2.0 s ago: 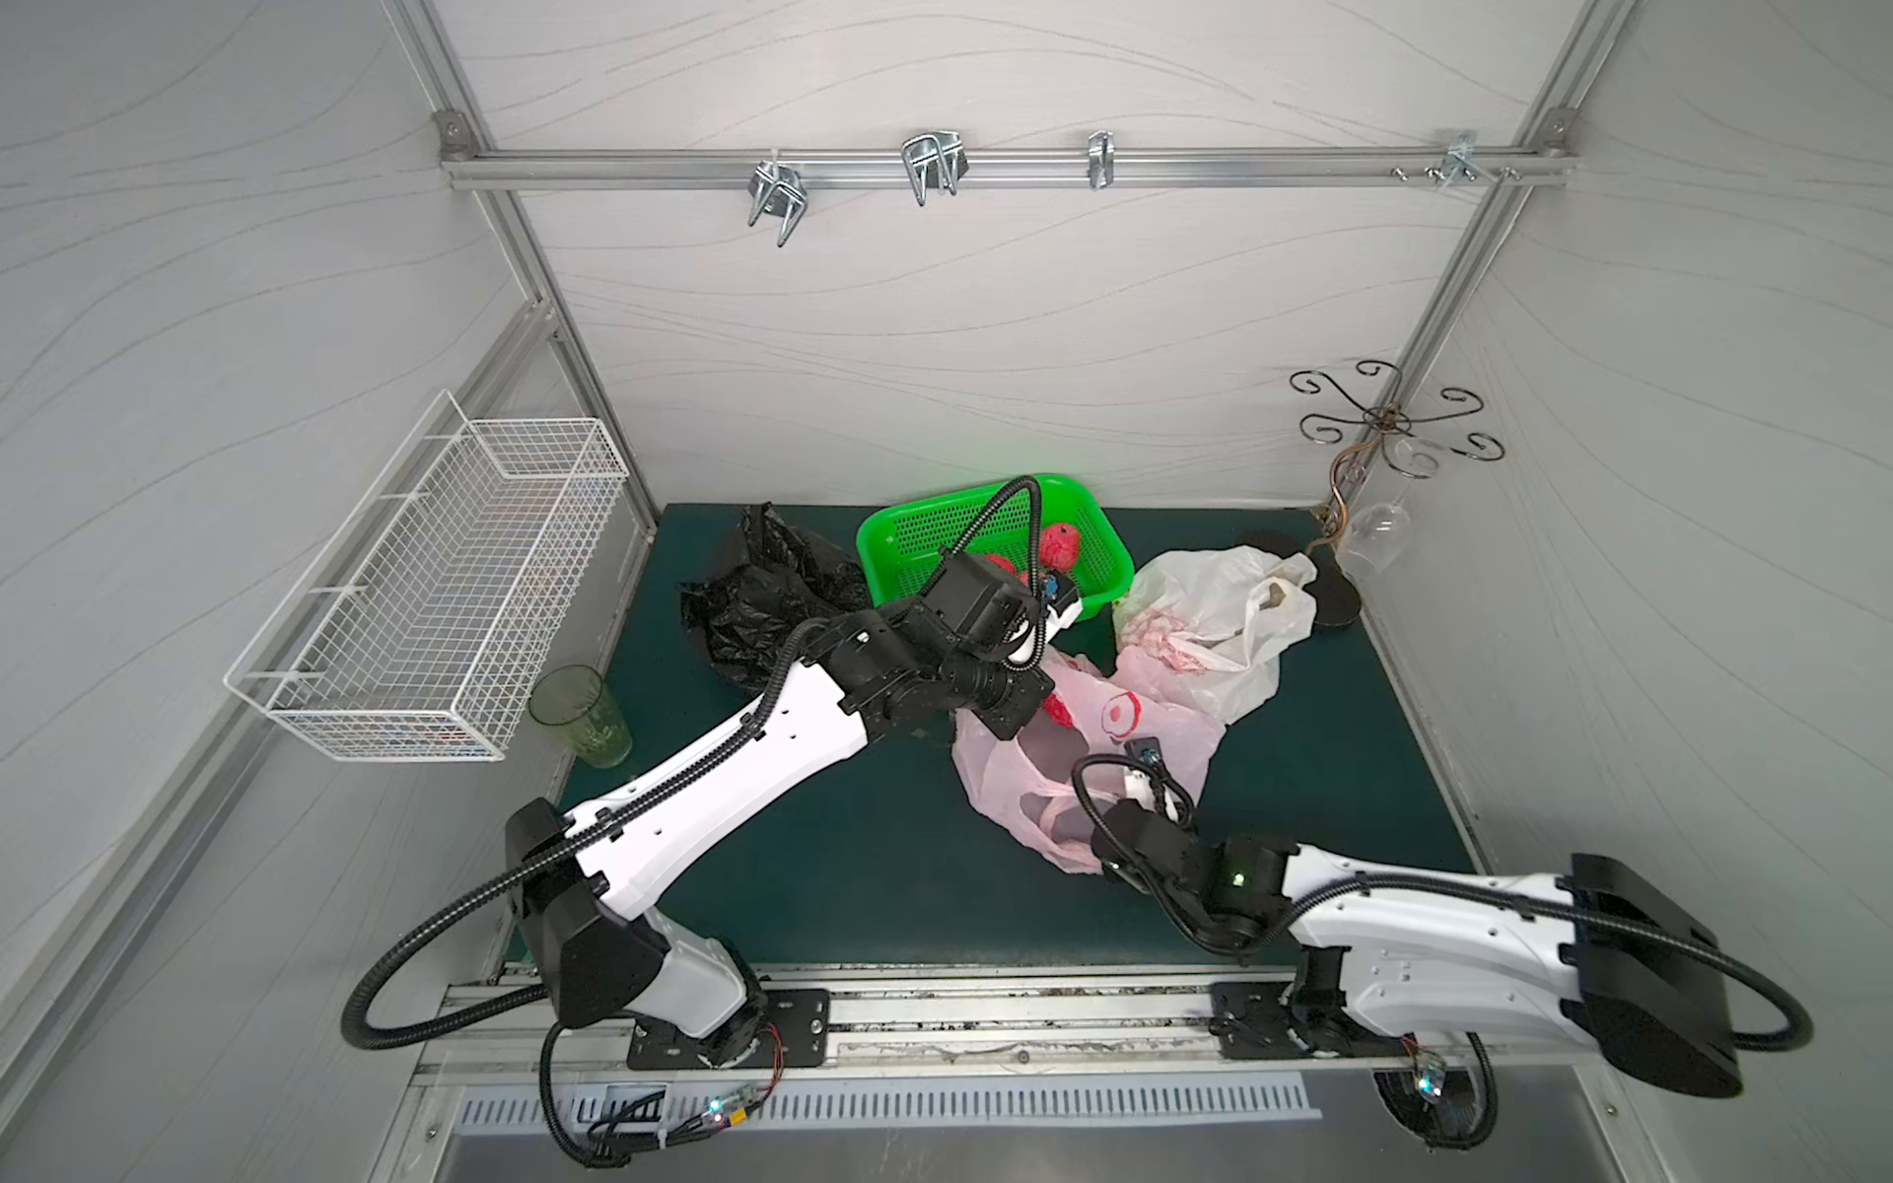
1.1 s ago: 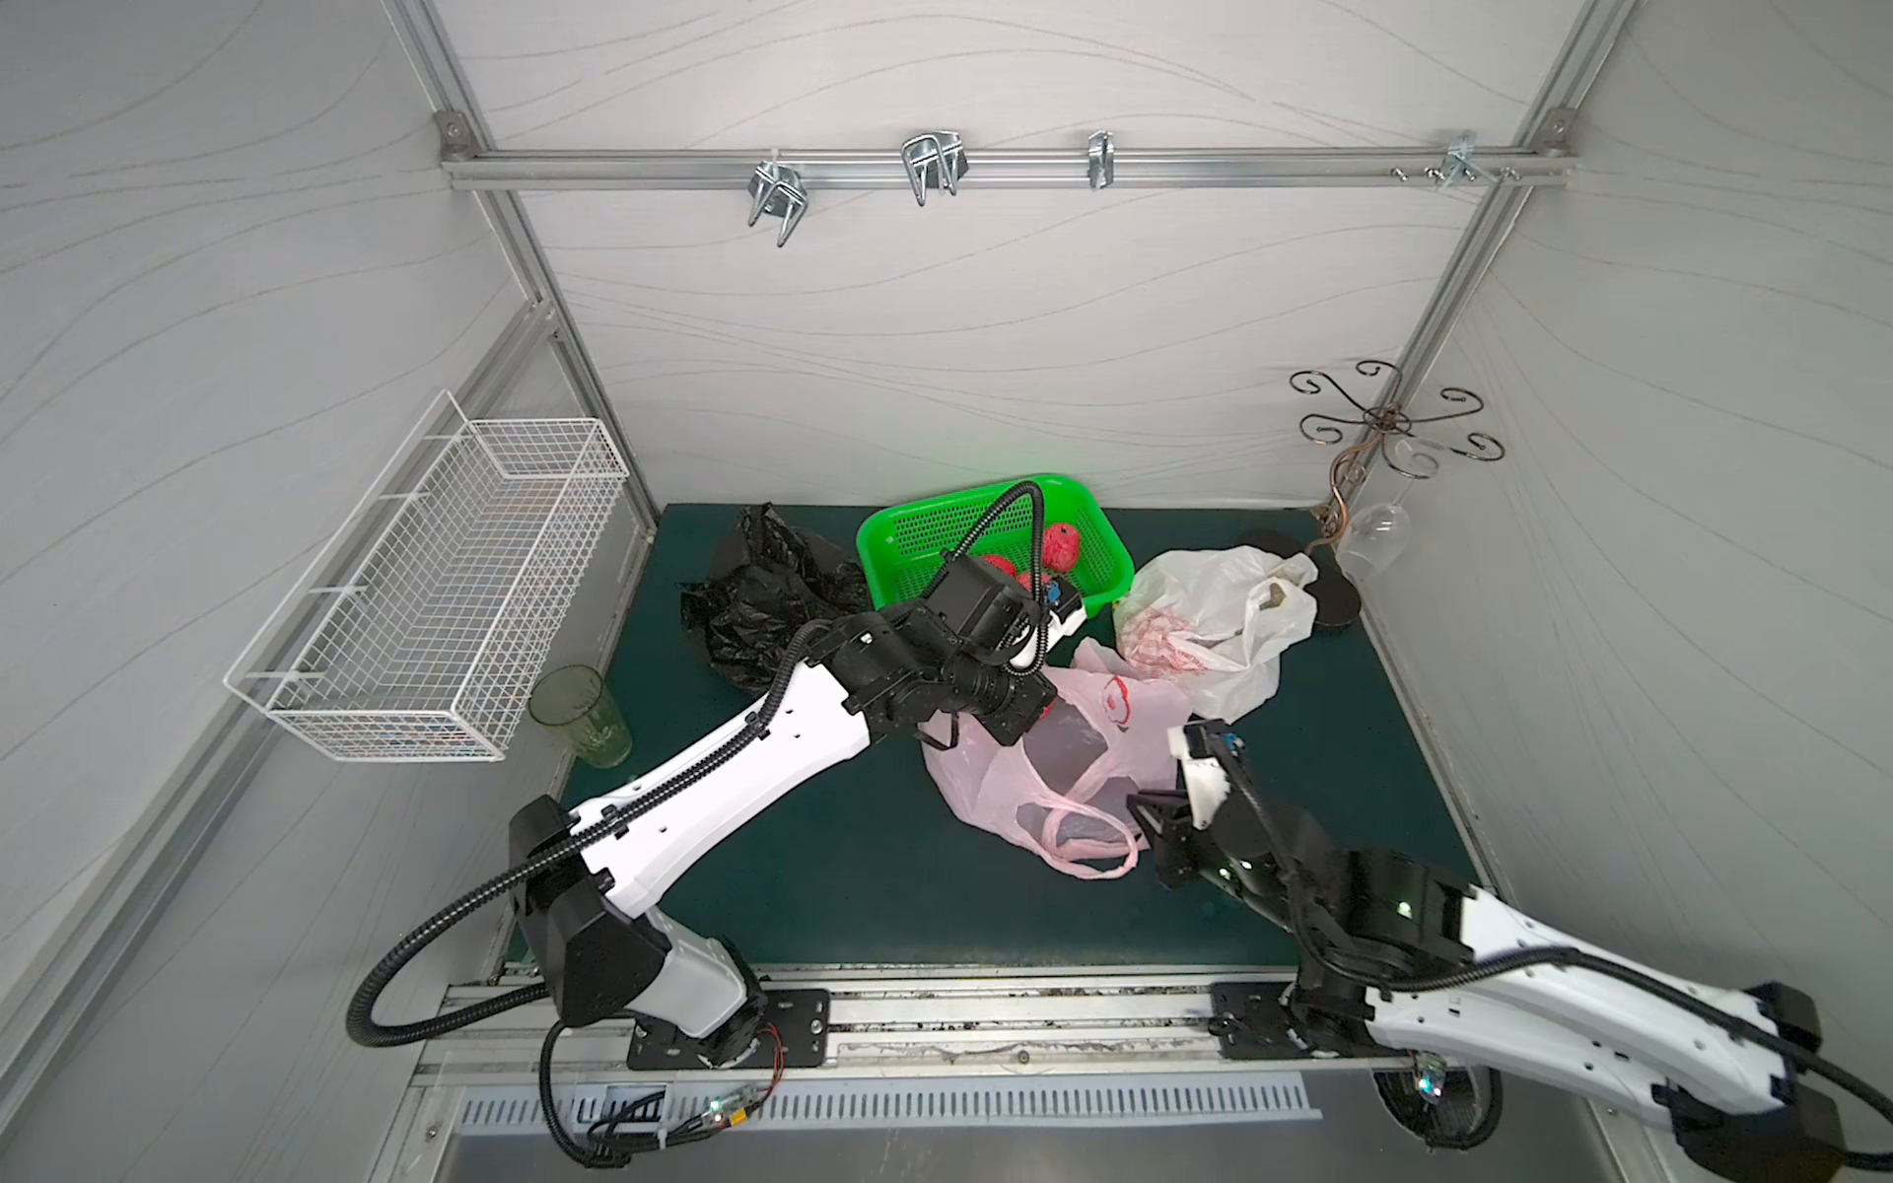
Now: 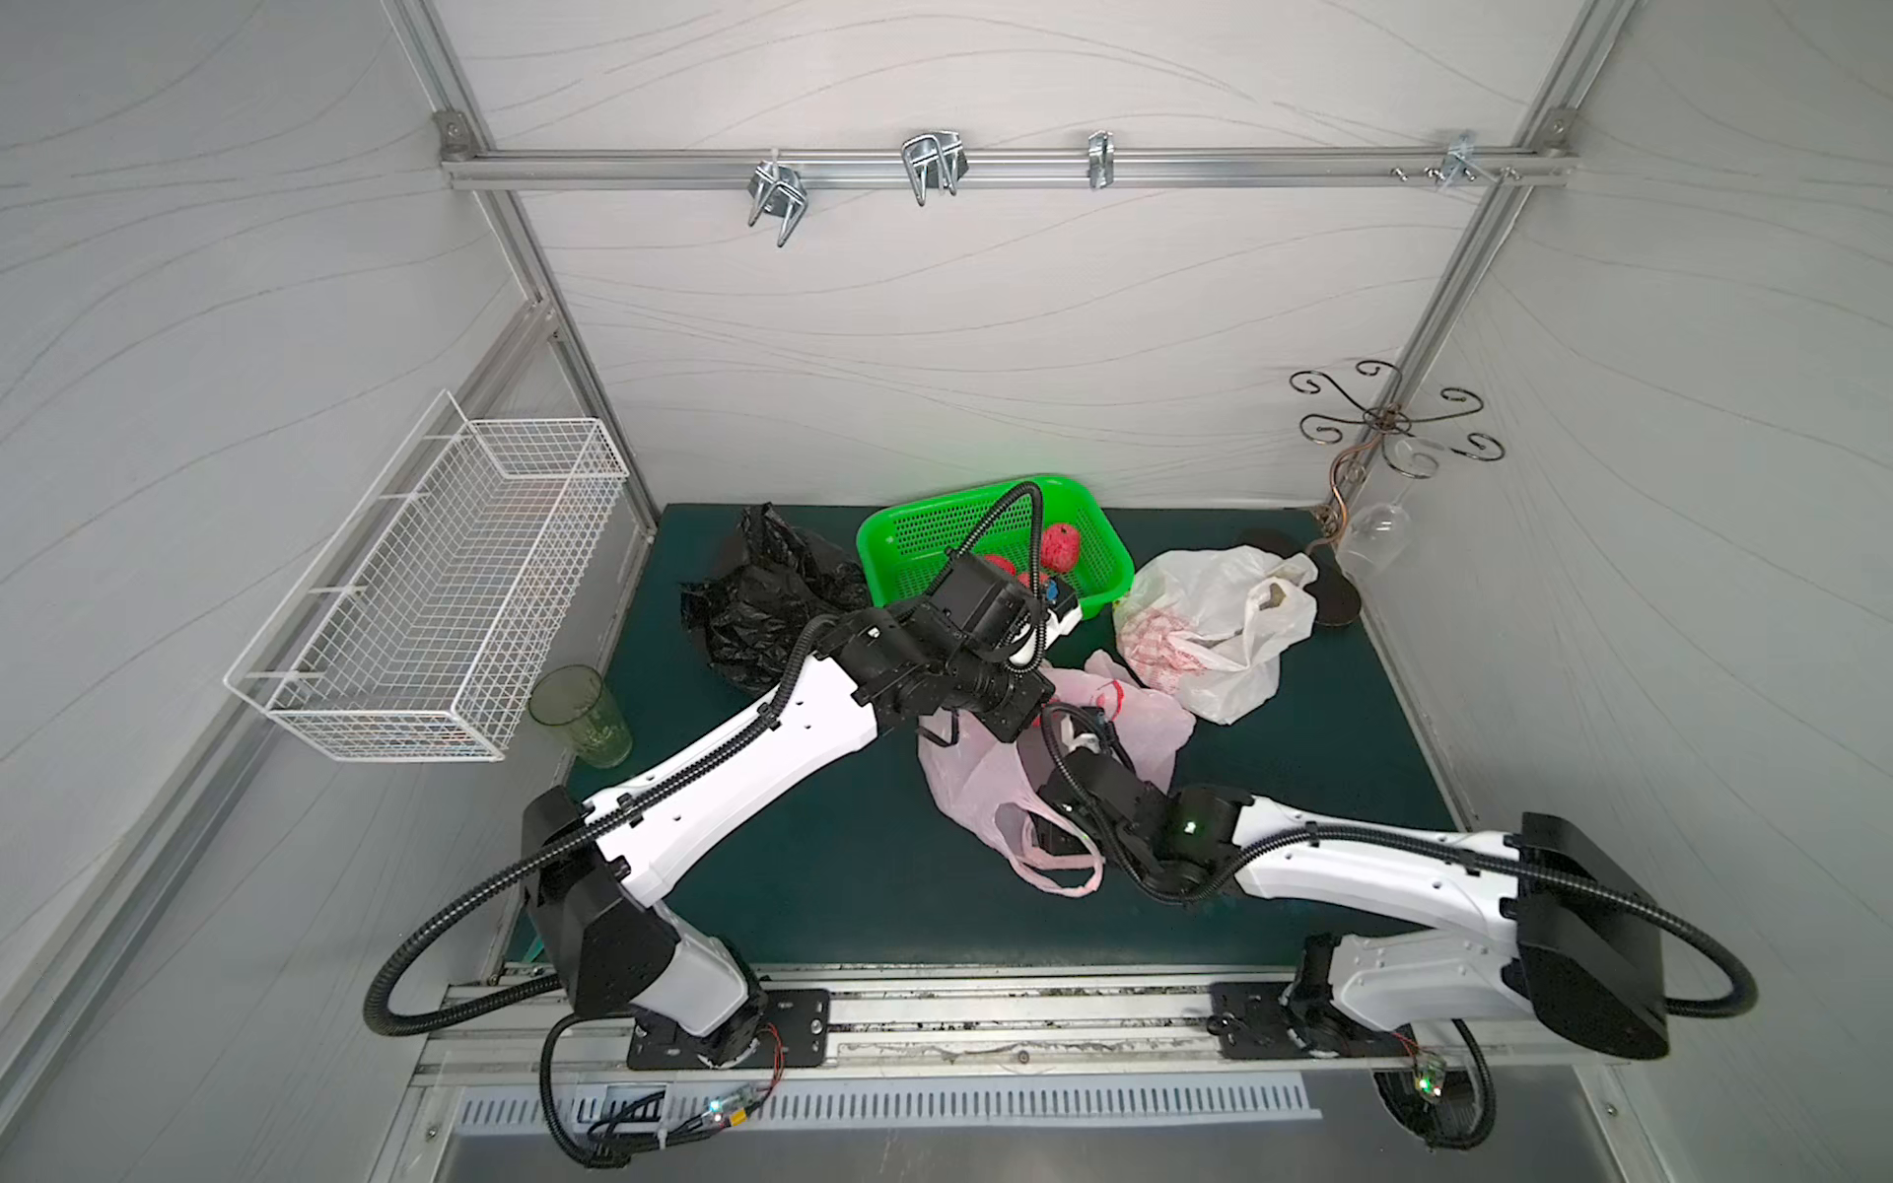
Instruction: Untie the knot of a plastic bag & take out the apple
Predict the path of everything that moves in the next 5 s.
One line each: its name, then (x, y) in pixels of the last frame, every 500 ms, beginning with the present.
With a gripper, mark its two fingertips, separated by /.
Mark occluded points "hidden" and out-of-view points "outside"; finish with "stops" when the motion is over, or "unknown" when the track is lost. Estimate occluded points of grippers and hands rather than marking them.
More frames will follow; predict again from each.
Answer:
robot's right gripper: (1033, 804)/(1067, 802) (1124, 787)/(1124, 787) (1286, 777)/(1286, 777) (1222, 781)/(1258, 770) (1094, 827)/(1094, 827) (1250, 791)/(1252, 791) (1140, 793)/(1151, 790) (1053, 811)/(1073, 800) (1026, 795)/(1064, 779) (967, 771)/(1019, 743) (932, 724)/(988, 693)

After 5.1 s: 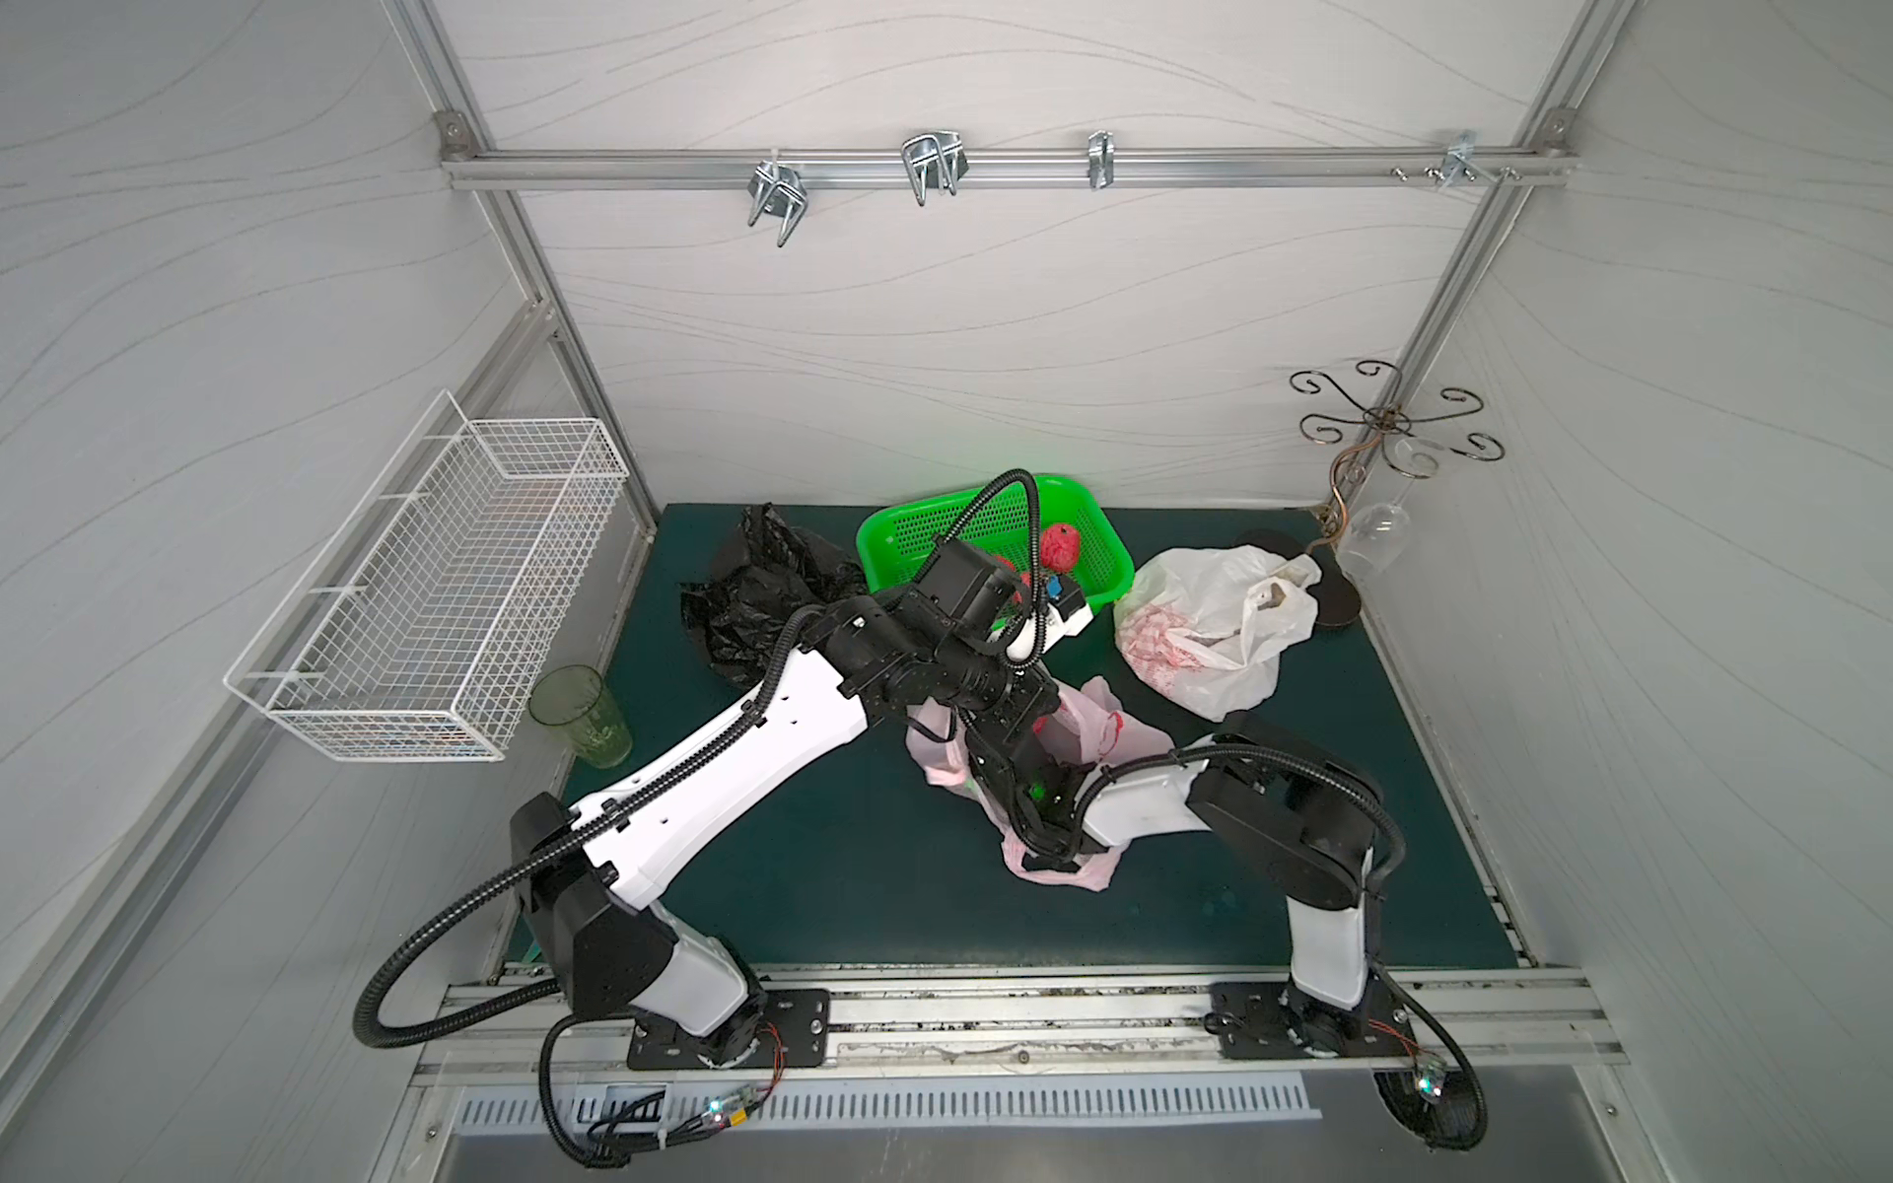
pink plastic bag: (1044, 766) (1059, 745) (1054, 762) (1065, 765) (1099, 746) (1086, 754) (1093, 751) (1075, 745) (1065, 765) stops
red apple: hidden hidden hidden hidden (1107, 731) (1124, 741) (1159, 677) (1145, 556) (1052, 536) (1020, 539) (997, 551)
red apple: hidden hidden hidden hidden (1094, 757) (1092, 754) (1090, 754) (1072, 750) (1047, 742) stops
robot's left gripper: (1060, 707)/(1060, 707) (1056, 701)/(1056, 701) (1053, 681)/(1053, 681) (1031, 684)/(1031, 684) (1030, 681)/(1030, 681) (1029, 681)/(1029, 681) (1026, 679)/(1026, 679) (998, 662)/(998, 662) (1012, 686)/(1012, 686) (1034, 702)/(1034, 702) (1032, 701)/(1032, 701)
robot's right gripper: (930, 717)/(985, 687) (962, 685)/(985, 677) (972, 754)/(993, 739) (1014, 761)/(1039, 747) (1137, 695)/(1167, 692) (1126, 717)/(1151, 708) (1154, 642)/(1180, 634) (1149, 506)/(1177, 508) (1029, 504)/(1049, 504) (986, 501)/(1004, 501) (986, 524)/(1031, 526)

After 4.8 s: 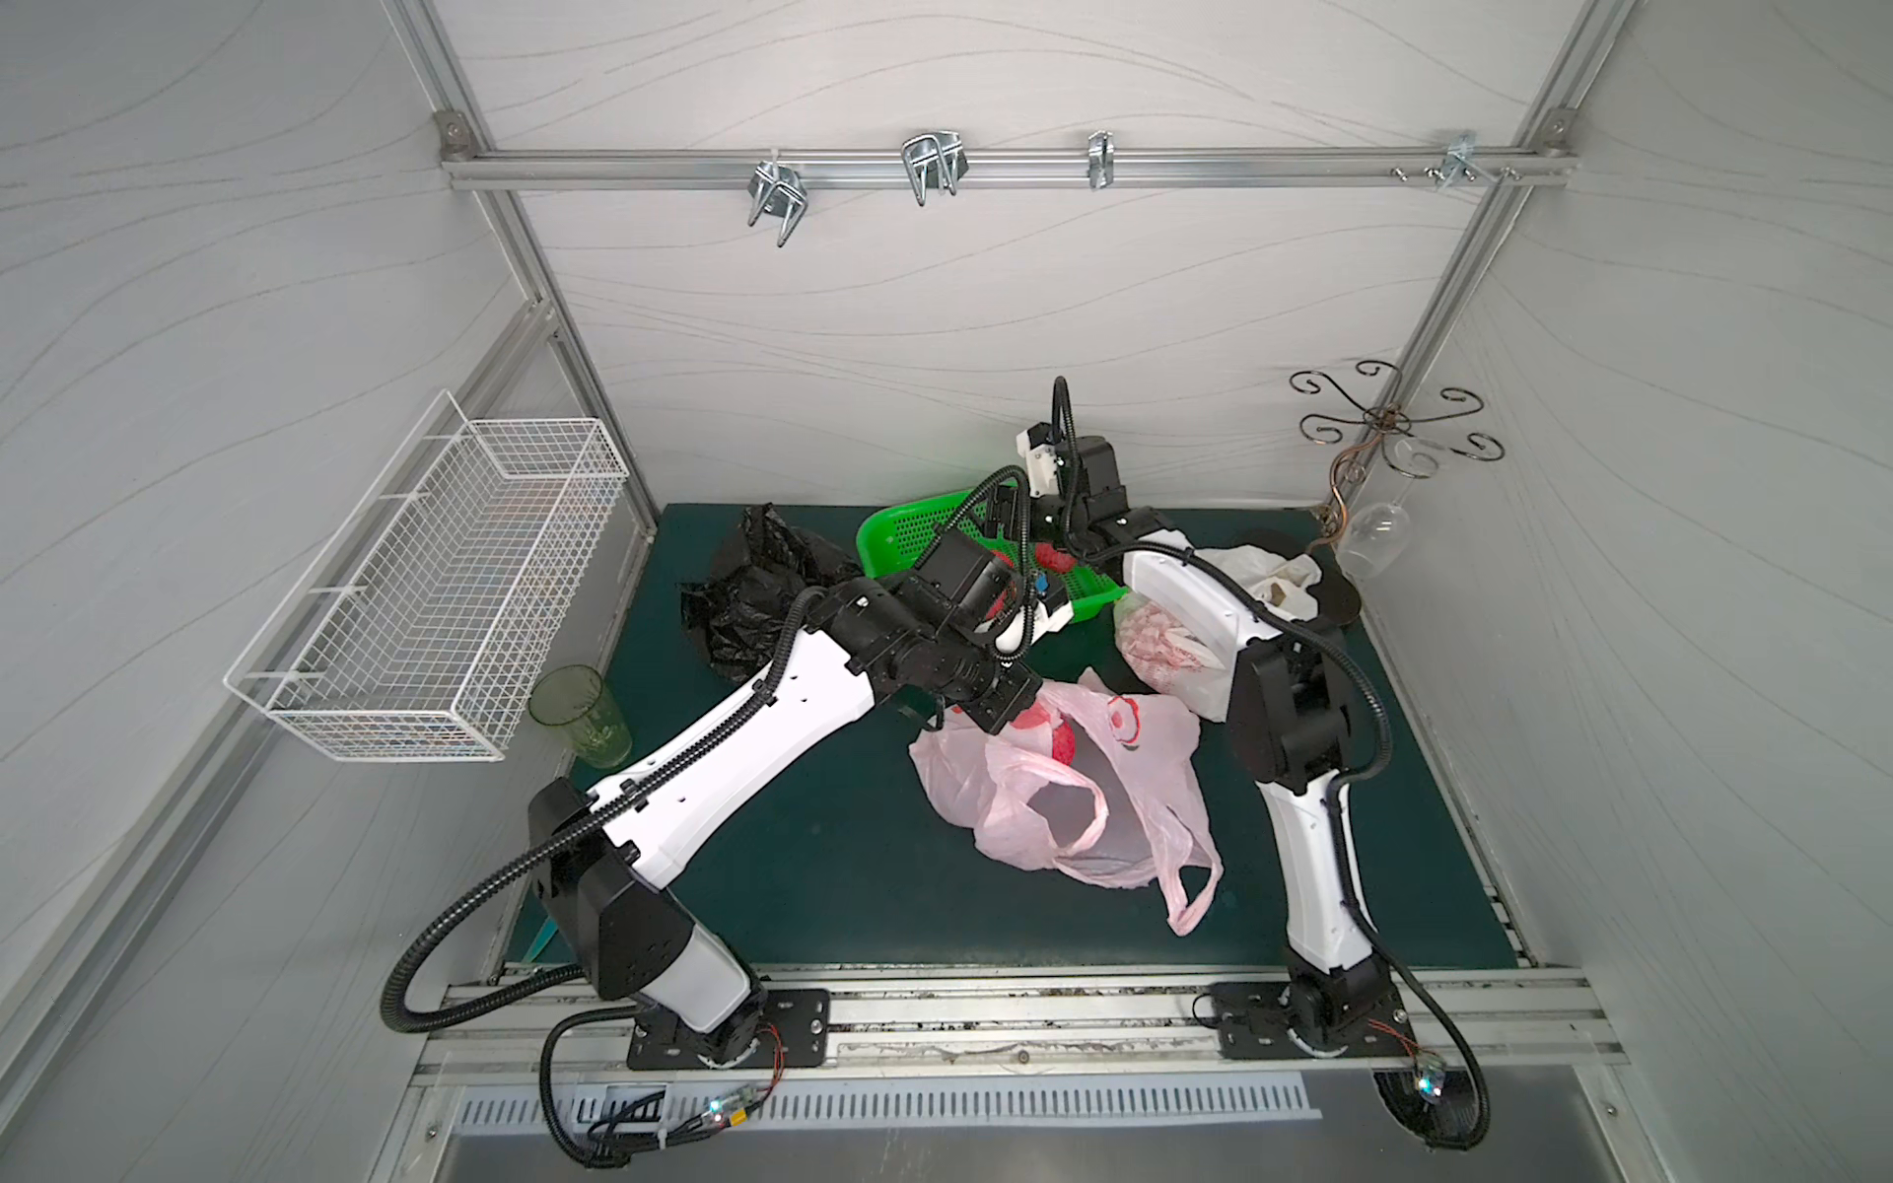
pink plastic bag: (1071, 778) (1068, 775) (1066, 775) (1060, 775) (1054, 763) (1045, 752) (1029, 751) (1021, 754) (1052, 752) (1084, 762) (1094, 747)
robot's left gripper: (1034, 702)/(1034, 702) (1028, 698)/(1028, 698) (1025, 695)/(1025, 695) (1027, 690)/(1027, 690) (1026, 684)/(1026, 684) (1032, 691)/(1032, 691) (1037, 701)/(1037, 701) (1042, 706)/(1042, 706) (1067, 720)/(1067, 720) (1069, 727)/(1069, 727) (1063, 698)/(1063, 698)
robot's right gripper: (966, 507)/(1010, 509) (1060, 535)/(1107, 535) (1123, 700)/(1160, 677) (1103, 774)/(1104, 774) (1061, 832)/(1061, 832) (1055, 807)/(1059, 806) (1053, 784)/(1053, 784) (981, 796)/(1028, 771) (970, 773)/(1023, 747) (997, 738)/(1063, 716) (1048, 696)/(1122, 692)

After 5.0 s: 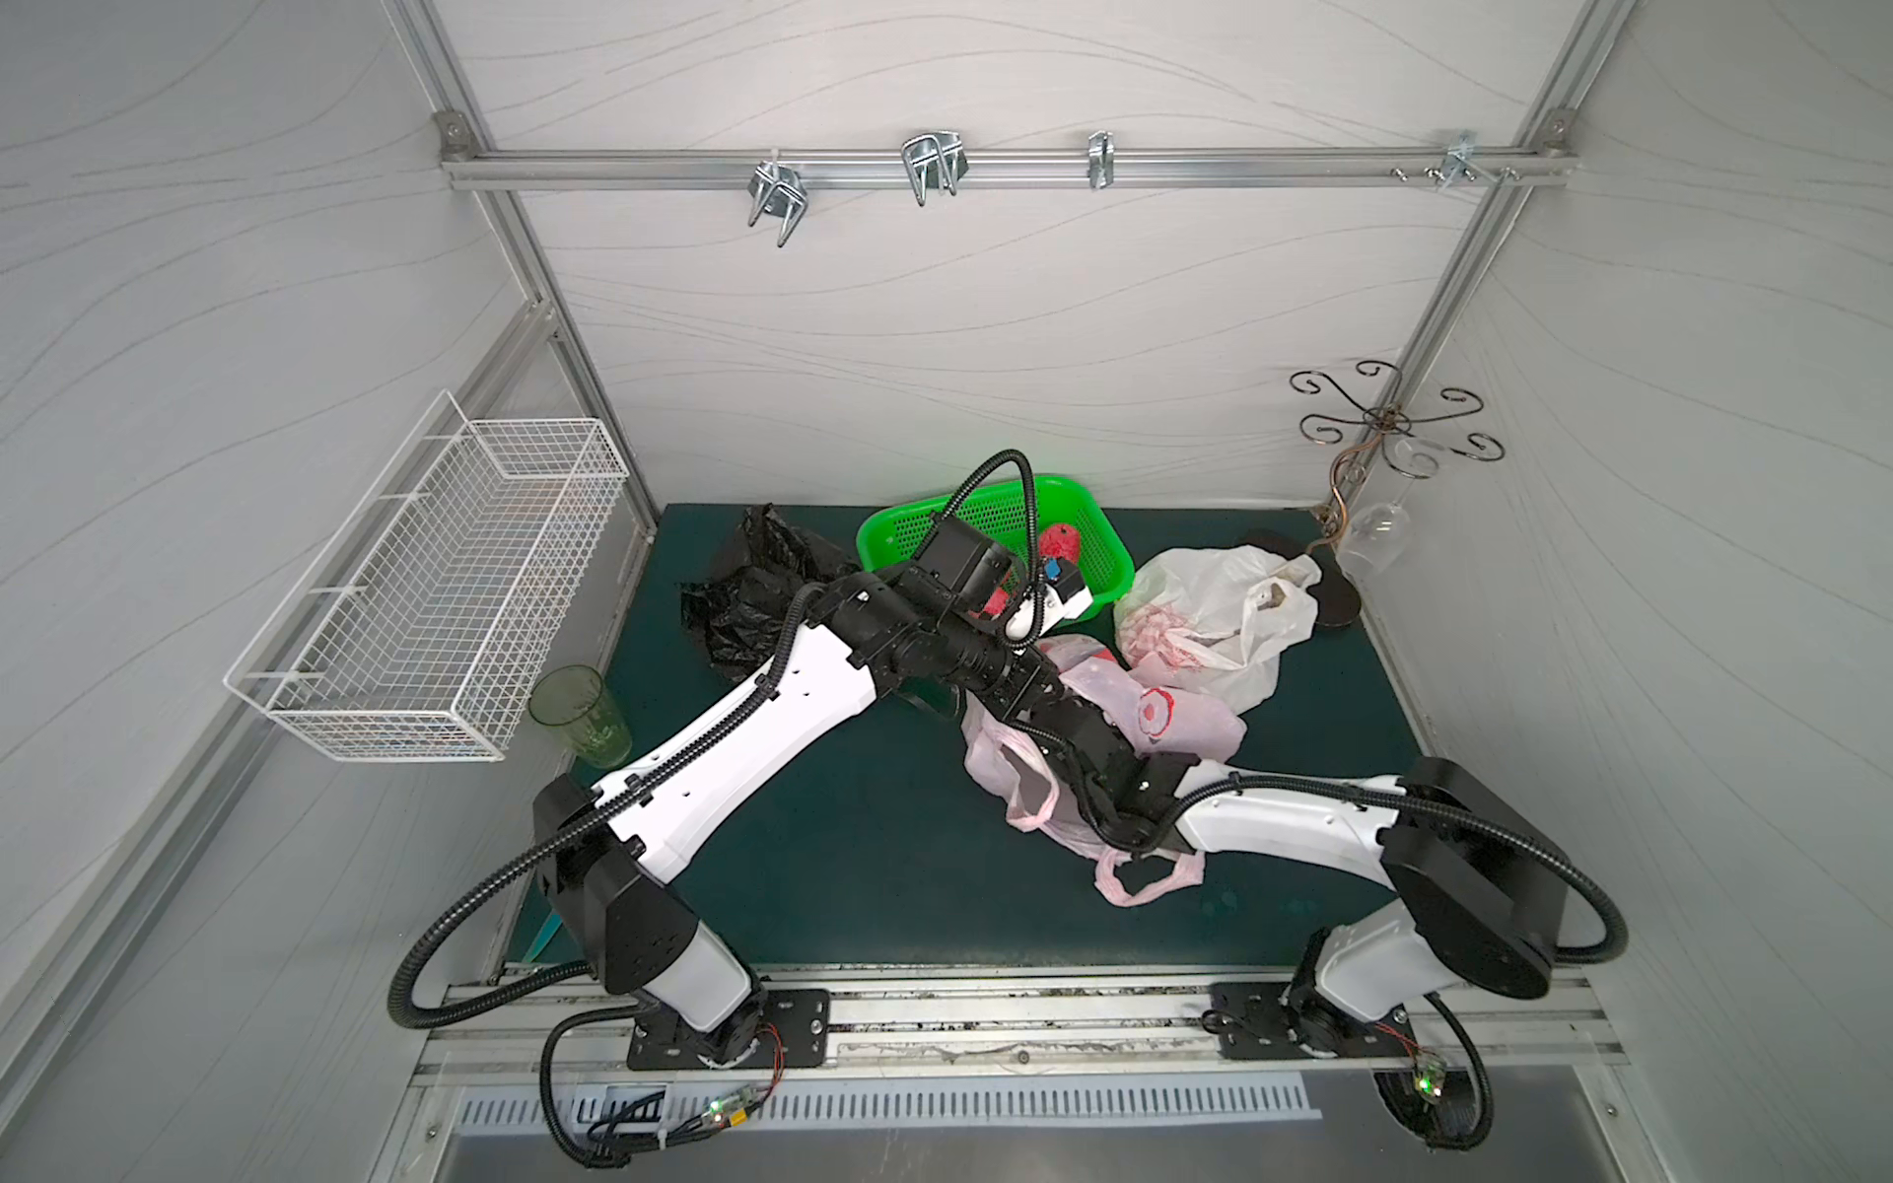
pink plastic bag: (1094, 745) (1104, 735) (1125, 724) (1131, 717) (1128, 736) (1124, 754) (1135, 756) (1159, 749) (1158, 729) (1141, 727) (1088, 722)
red apple: hidden hidden hidden hidden hidden hidden (1133, 761) (1172, 720) (1161, 697) (1163, 778) (1171, 875)
robot's left gripper: (1063, 696)/(1063, 696) (1069, 703)/(1069, 703) (1068, 711)/(1068, 711) (1062, 711)/(1062, 711) (1052, 709)/(1052, 709) (1044, 691)/(1044, 691) (1028, 687)/(1028, 687) (1032, 686)/(1032, 686) (1035, 688)/(1035, 688) (1027, 680)/(1027, 680) (1013, 666)/(1013, 666)
robot's right gripper: (1053, 696)/(1127, 693) (1078, 706)/(1148, 706) (1065, 698)/(1116, 698) (1067, 688)/(1113, 687) (1078, 764)/(1125, 755) (1079, 786)/(1125, 776) (1101, 784)/(1147, 771) (1149, 725)/(1197, 712) (1134, 701)/(1173, 692) (1135, 777)/(1163, 767) (1150, 892)/(1184, 884)

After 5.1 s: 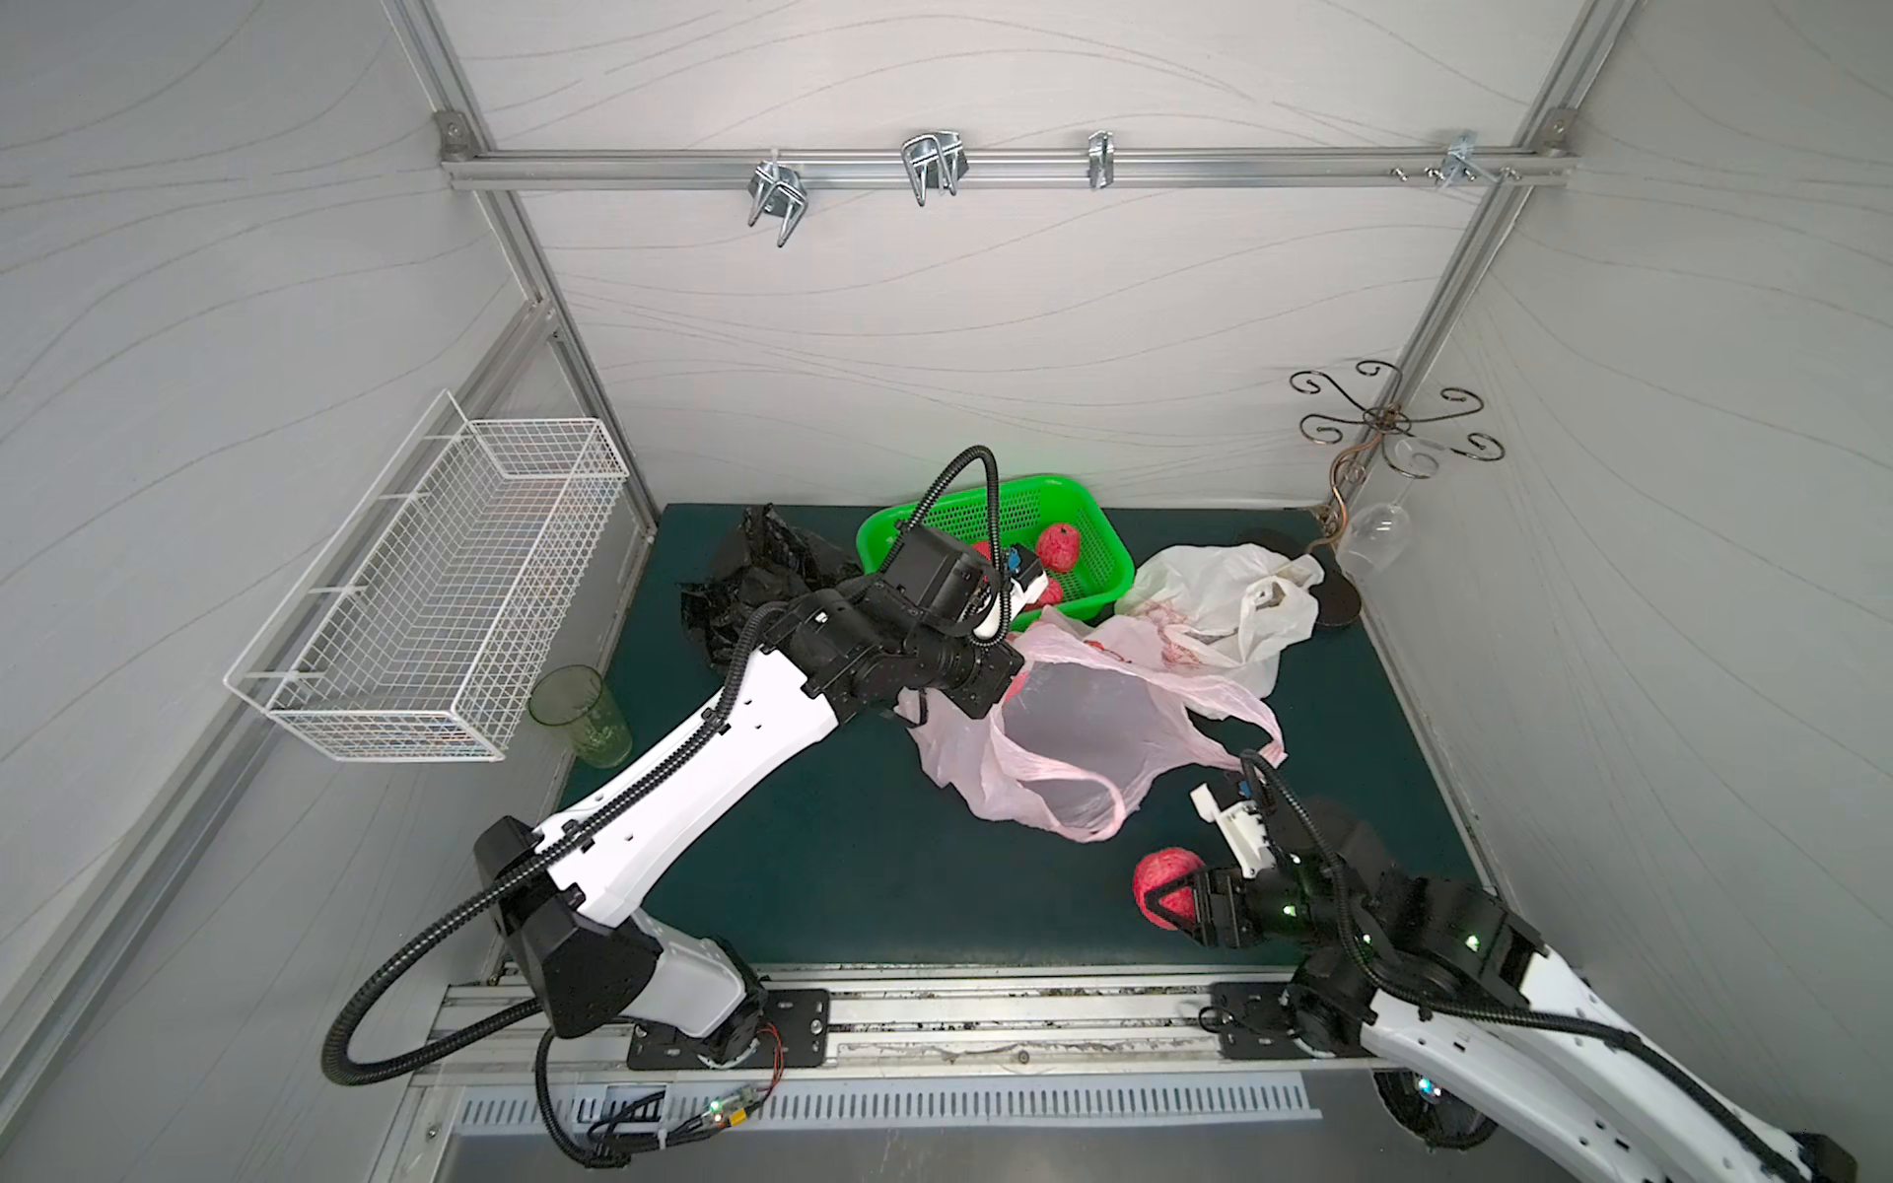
pink plastic bag: (1080, 722) (1065, 716) (1043, 735) (1054, 759) (1070, 782) (1063, 803) (1045, 780) stops
red apple: (1171, 887) (1167, 874) (1205, 778) (1288, 620) (1172, 521) (1060, 530) (1035, 533) (1025, 537) (1011, 559) stops
robot's left gripper: (1012, 665)/(1012, 665) (985, 653)/(985, 654) (1001, 675)/(1001, 675) (1035, 702)/(1035, 702) (1063, 750)/(1063, 750) (1010, 816)/(1010, 816) (979, 795)/(994, 810) (985, 769)/(1011, 799) (980, 776)/(1006, 804) (984, 759)/(1012, 782) (1022, 752)/(1048, 763)
robot's right gripper: (1149, 898)/(1183, 889) (1125, 924)/(1155, 903) (1197, 796)/(1231, 761) (1247, 621)/(1317, 606) (1145, 517)/(1191, 526) (1039, 530)/(1076, 534) (1016, 537)/(1052, 538) (1007, 531)/(1045, 531) (997, 525)/(1051, 522) (1035, 600)/(1093, 596) (1058, 748)/(1103, 738)

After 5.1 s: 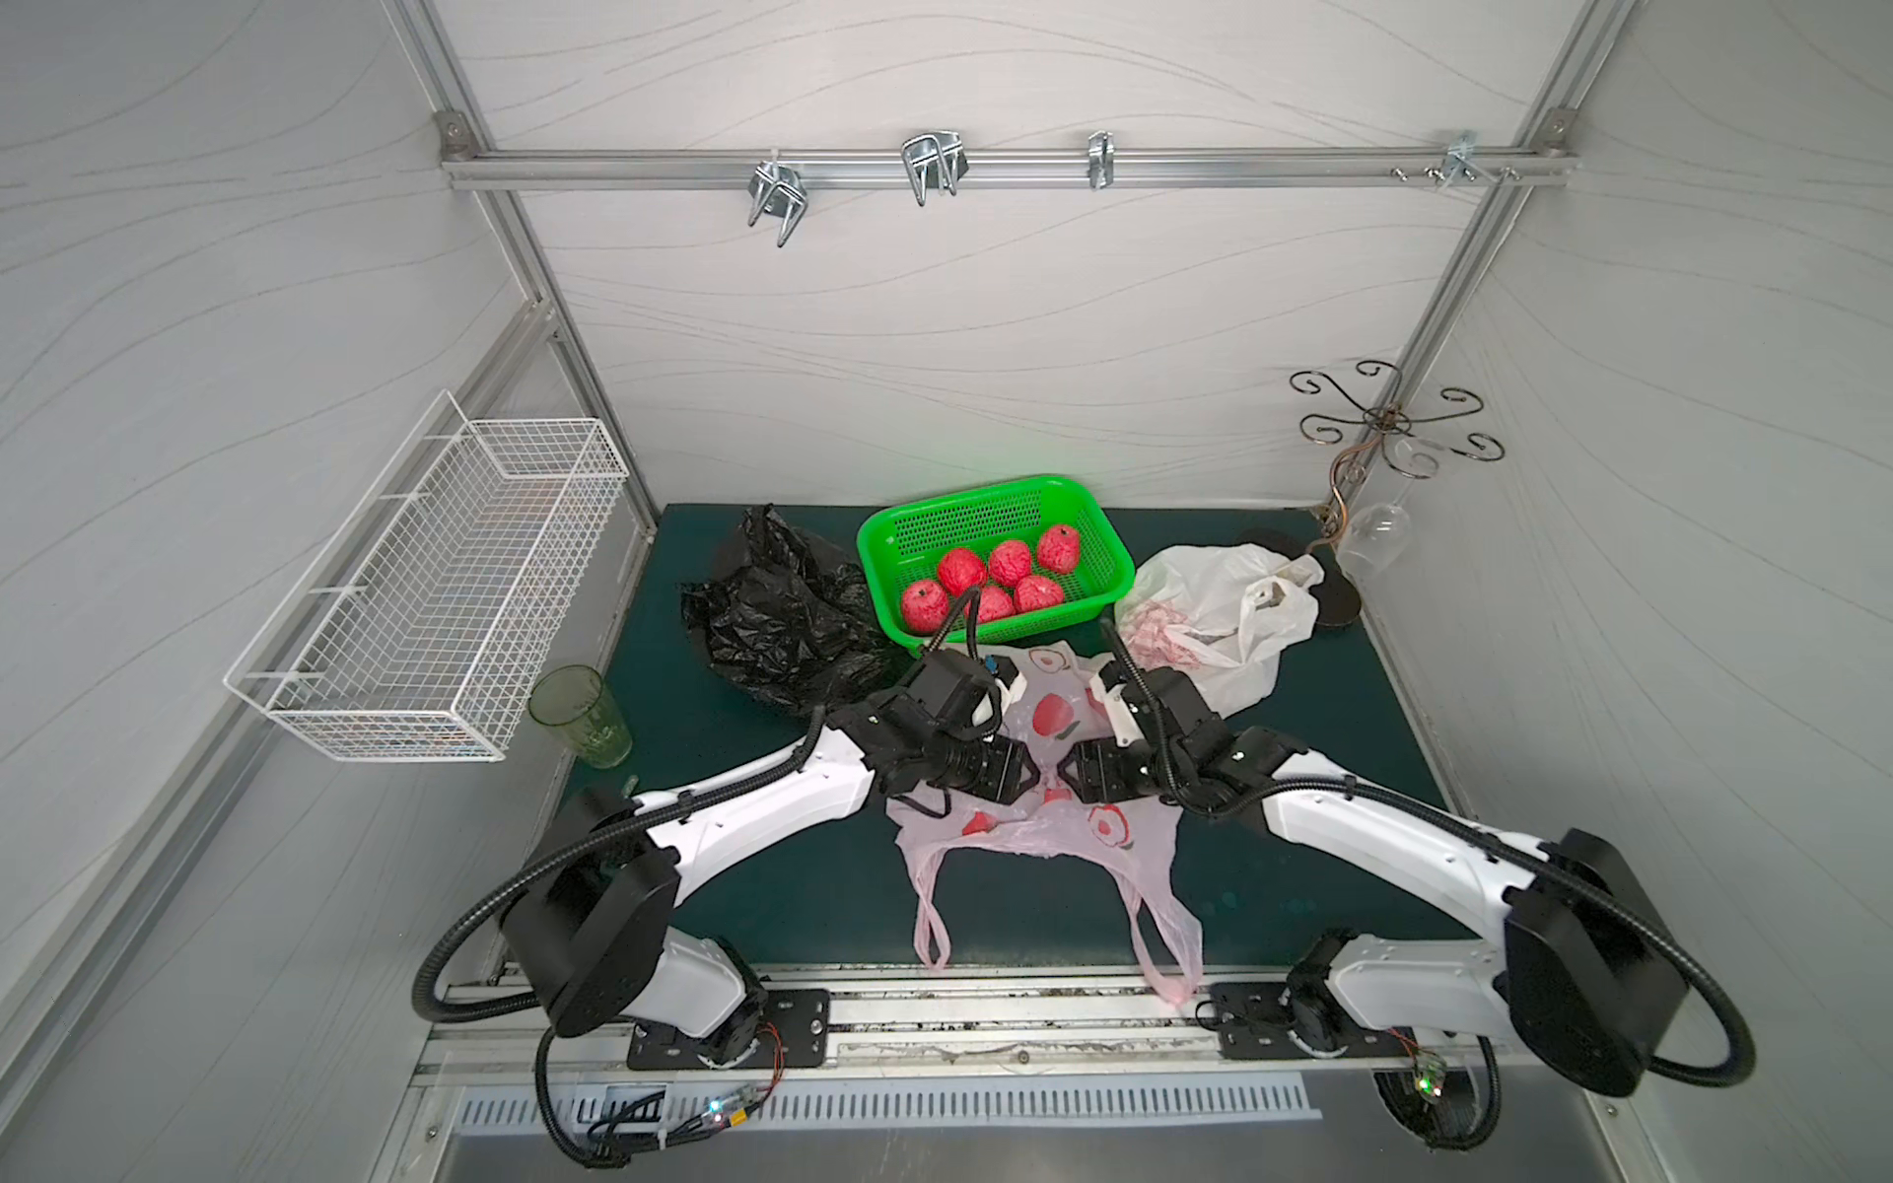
pink plastic bag: (1041, 775) (1039, 777) (1038, 774) (1037, 772) (1032, 772) (1023, 774) (1014, 775) (1182, 749) (1361, 722) (1441, 724) (1385, 761)
robot's left gripper: (1013, 766)/(1040, 776) (982, 800)/(1009, 806) (977, 772)/(1006, 780) (899, 755)/(935, 752) (929, 758)/(959, 753) (982, 787)/(1007, 783) (1002, 781)/(1026, 777) (991, 742)/(1017, 745) (984, 749)/(1011, 752) (979, 751)/(1006, 754) (976, 767)/(1002, 771)
robot's right gripper: (1061, 767)/(1106, 758) (1061, 788)/(1119, 782) (1082, 766)/(1146, 761) (1099, 753)/(1161, 755) (1071, 761)/(1128, 765) (1015, 744)/(1068, 748) (1029, 754)/(1041, 757) (1190, 693)/(1190, 693) (1392, 733)/(1392, 733) (1462, 733)/(1465, 735) (1408, 740)/(1408, 740)

